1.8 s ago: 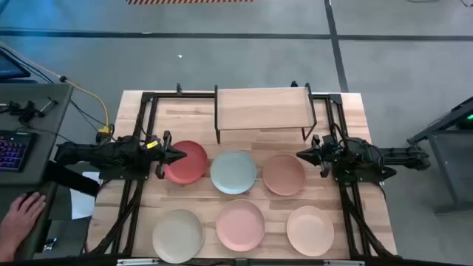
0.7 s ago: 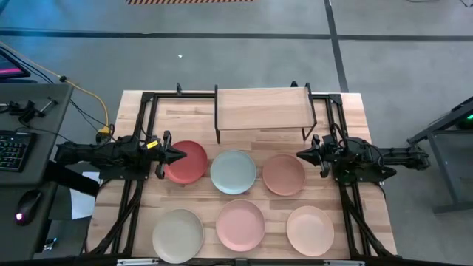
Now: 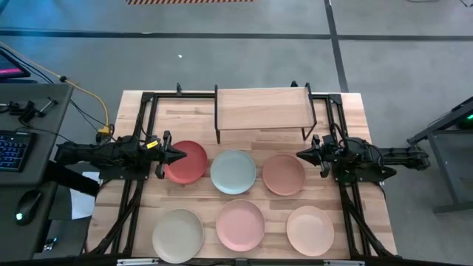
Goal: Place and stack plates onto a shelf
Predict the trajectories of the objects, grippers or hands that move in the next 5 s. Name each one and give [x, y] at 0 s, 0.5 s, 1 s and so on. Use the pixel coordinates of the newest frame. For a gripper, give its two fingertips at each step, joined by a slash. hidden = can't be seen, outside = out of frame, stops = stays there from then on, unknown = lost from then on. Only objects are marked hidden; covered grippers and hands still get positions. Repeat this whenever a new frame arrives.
dusty rose plate: [284, 174] [284, 174] [284, 174] [284, 174] [284, 174] [284, 169] [285, 143] [286, 117] [286, 107] stops
robot's right gripper: [297, 155]/[297, 155] [297, 155]/[297, 155] [310, 125]/[310, 125] [303, 136]/[304, 134] [300, 165]/[308, 165] [302, 171]/[307, 171] [297, 167]/[297, 167] [300, 112]/[300, 112] [304, 104]/[304, 104] [306, 102]/[307, 102] [305, 96]/[312, 95]

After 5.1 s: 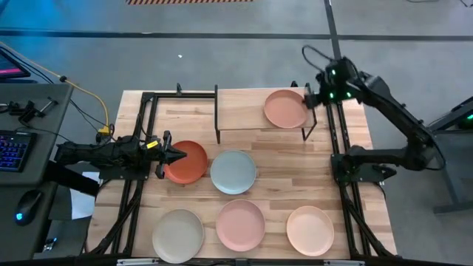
pale peach plate: [310, 231] [310, 231] [310, 231] [310, 231] [310, 231] [307, 233] [306, 233] [306, 233] [303, 231] [296, 226] [274, 193]
robot's right gripper: [302, 104]/[308, 102] [308, 171]/[311, 169] [312, 209]/[313, 202] [309, 209]/[309, 201] [306, 214]/[306, 205] [306, 210]/[306, 209] [305, 191]/[305, 191] [306, 211]/[306, 203] [300, 211]/[301, 205] [299, 204]/[299, 204] [289, 184]/[289, 184]

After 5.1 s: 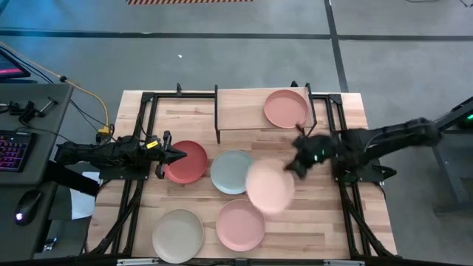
pale peach plate: [270, 186] [282, 119] [291, 102] [290, 107] [287, 109] stops
robot's right gripper: [284, 168]/[284, 168] [303, 111]/[303, 111] [312, 97]/[312, 97] [309, 100]/[309, 100] [304, 102]/[309, 101] [293, 112]/[297, 109] [268, 109]/[268, 108] [269, 110]/[269, 110] [265, 114]/[265, 114] [262, 116]/[262, 116] [256, 122]/[256, 122]

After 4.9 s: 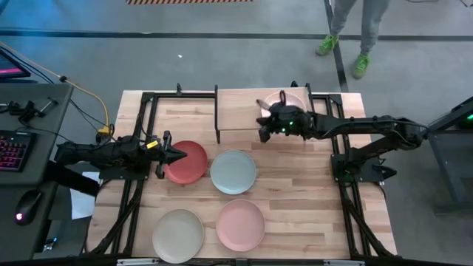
robot's left gripper: [187, 155]/[187, 155] [187, 155]/[187, 155] [187, 155]/[187, 155] [187, 155]/[187, 155] [187, 155]/[187, 155] [174, 138]/[174, 138] [188, 137]/[187, 141] [171, 168]/[177, 169] [162, 177]/[170, 176] [165, 176]/[173, 173] [172, 172]/[172, 172]
robot's right gripper: [257, 120]/[257, 120] [258, 118]/[258, 118] [263, 109]/[263, 109] [256, 137]/[256, 137] [262, 172]/[262, 172] [258, 163]/[258, 163] [257, 155]/[257, 155] [264, 158]/[264, 158] stops

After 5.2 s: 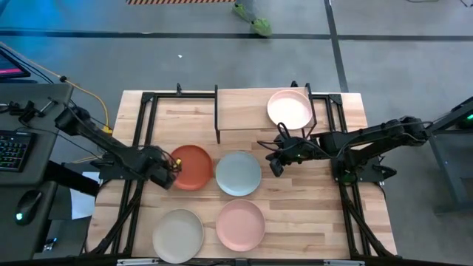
red plate: [190, 168] [202, 171] [232, 128] [241, 108] stops
robot's left gripper: [167, 168]/[167, 168] [180, 165]/[180, 165] [211, 104]/[211, 104] [223, 96]/[223, 96] [223, 97]/[224, 98] [219, 93]/[224, 95] [222, 111]/[224, 117] [204, 121]/[204, 127] stops
robot's right gripper: [266, 158]/[266, 158] [267, 149]/[267, 149] [278, 128]/[278, 128] [280, 122]/[280, 122] [280, 122]/[280, 122] [279, 120]/[279, 120] [276, 119]/[276, 119] [274, 127]/[274, 127] [259, 168]/[263, 165] [255, 174]/[261, 172] [257, 172]/[257, 172]

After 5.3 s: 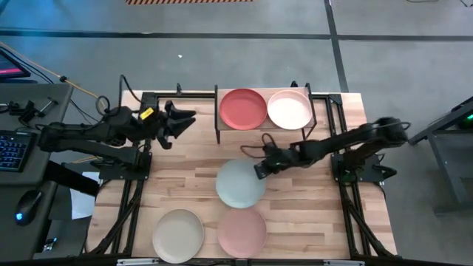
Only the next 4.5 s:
light blue plate: [241, 183] [242, 158] [243, 132] [245, 106] stops
robot's right gripper: [258, 169]/[258, 169] [269, 119]/[269, 119] [265, 100]/[265, 100] [266, 99]/[266, 99] [261, 97]/[266, 96] [267, 120]/[272, 115] [266, 127]/[269, 120] [267, 170]/[268, 162] [264, 210]/[267, 204] [257, 223]/[261, 216]

